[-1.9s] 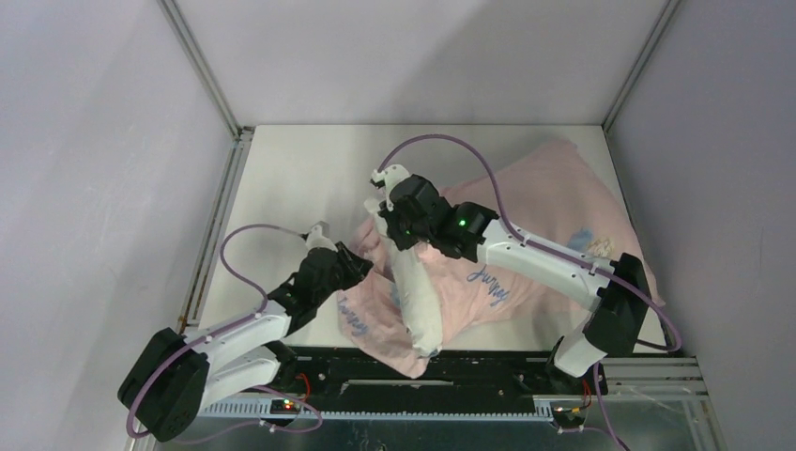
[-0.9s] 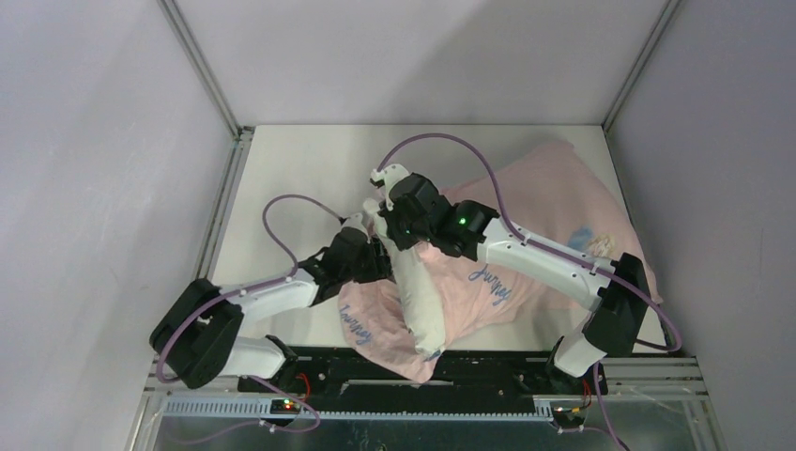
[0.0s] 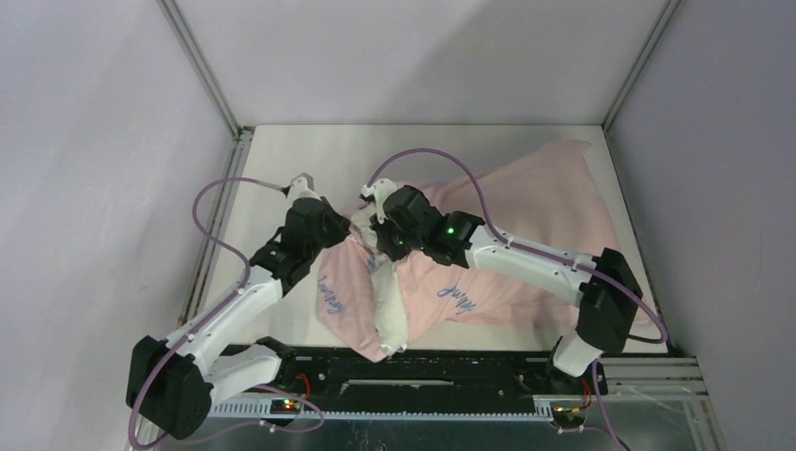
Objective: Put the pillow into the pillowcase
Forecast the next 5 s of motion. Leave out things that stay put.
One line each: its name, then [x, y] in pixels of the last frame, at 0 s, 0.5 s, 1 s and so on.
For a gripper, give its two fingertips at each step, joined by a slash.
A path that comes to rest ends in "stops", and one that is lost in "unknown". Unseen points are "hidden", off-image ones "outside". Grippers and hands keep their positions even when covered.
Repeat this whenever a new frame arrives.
robot's left gripper: [346, 219]/[346, 219] [349, 210]/[349, 210] [358, 235]/[358, 235] [363, 233]/[363, 233] [366, 219]/[366, 219] [363, 221]/[363, 221] [356, 232]/[364, 227] [362, 252]/[371, 247] [365, 258]/[376, 252] [371, 250]/[371, 250] [364, 252]/[364, 252]
robot's right gripper: [381, 247]/[381, 247] [379, 227]/[379, 227] [389, 205]/[392, 205] [371, 232]/[391, 217] [371, 293]/[388, 263] [390, 272]/[391, 270] [393, 252]/[393, 252] [388, 256]/[388, 256] [387, 256]/[387, 256] [388, 249]/[388, 249] [376, 249]/[376, 249]

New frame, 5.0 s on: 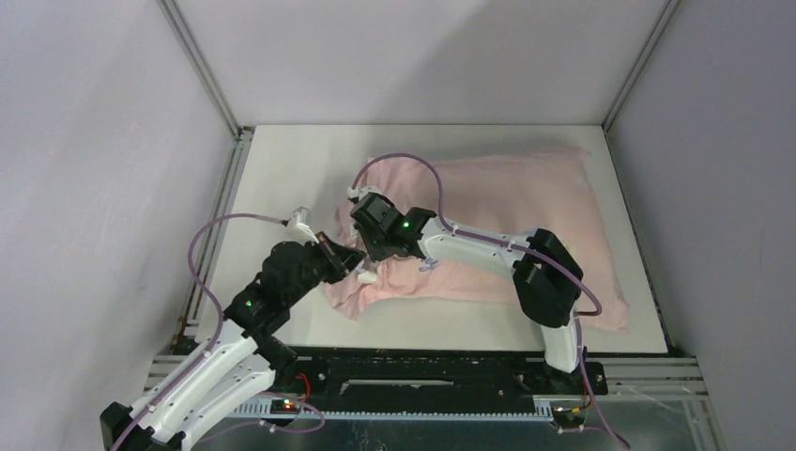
robot's left gripper: [364, 252]/[364, 252] [353, 246]/[353, 246] [357, 220]/[357, 220] [375, 232]/[376, 232] [355, 248]/[355, 248] [347, 241]/[355, 238] [347, 242]/[356, 239] [359, 228]/[359, 228] [388, 236]/[388, 236] [400, 228]/[400, 228] [384, 240]/[393, 235]
robot's right gripper: [376, 250]/[376, 250] [363, 222]/[381, 213] [368, 251]/[385, 243] [383, 251]/[405, 242] [387, 227]/[398, 223] [371, 228]/[387, 220] [386, 226]/[389, 225] [397, 208]/[397, 208] [391, 216]/[391, 216] [377, 214]/[377, 214] [378, 215]/[378, 215]

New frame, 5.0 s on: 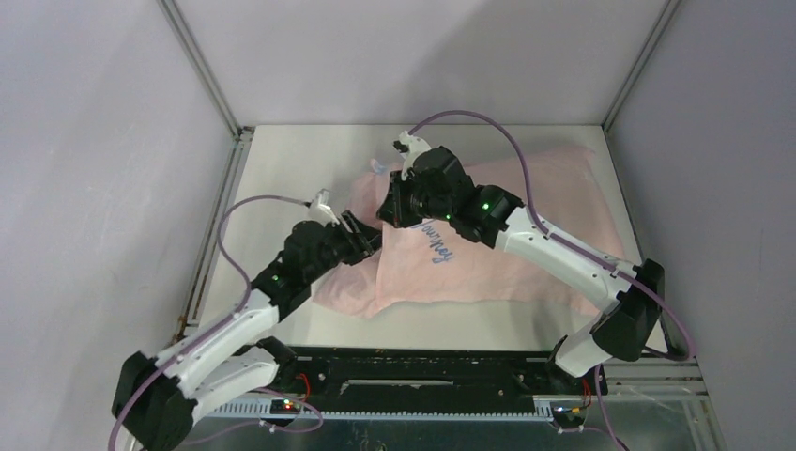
pink pillowcase: [479, 232] [478, 232] [478, 232] [477, 232] [475, 233] [467, 231] [424, 220] [410, 210] [409, 209] [408, 209] [395, 219]
robot's left gripper: [380, 239]/[390, 234] [347, 253]/[361, 246] [359, 271]/[359, 271] [380, 308]/[380, 308] [351, 247]/[362, 244] [391, 207]/[398, 206] [393, 228]/[393, 228] [337, 234]/[358, 225] [327, 283]/[344, 269] [327, 266]/[327, 266] [287, 271]/[287, 271]
robot's right gripper: [378, 215]/[378, 215] [380, 216]/[380, 216] [375, 213]/[375, 213] [367, 234]/[367, 234] [382, 219]/[415, 208] [499, 247]/[533, 260] [461, 169]/[492, 178] [486, 208]/[519, 217] [488, 237]/[519, 246] [485, 245]/[514, 256] [471, 268]/[497, 277]

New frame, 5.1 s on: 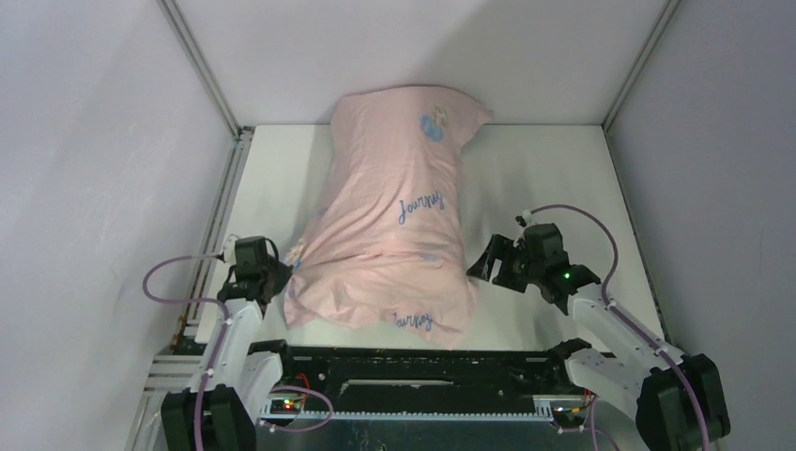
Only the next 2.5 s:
robot's left gripper: [287, 272]/[287, 272] [280, 273]/[280, 273] [276, 271]/[276, 271] [277, 269]/[277, 269] [281, 217]/[313, 202] [311, 202]/[346, 198]
robot's right gripper: [468, 272]/[491, 280] [446, 288]/[464, 293] [474, 277]/[474, 277] [488, 293]/[488, 293] [478, 258]/[509, 267] [472, 216]/[504, 220]

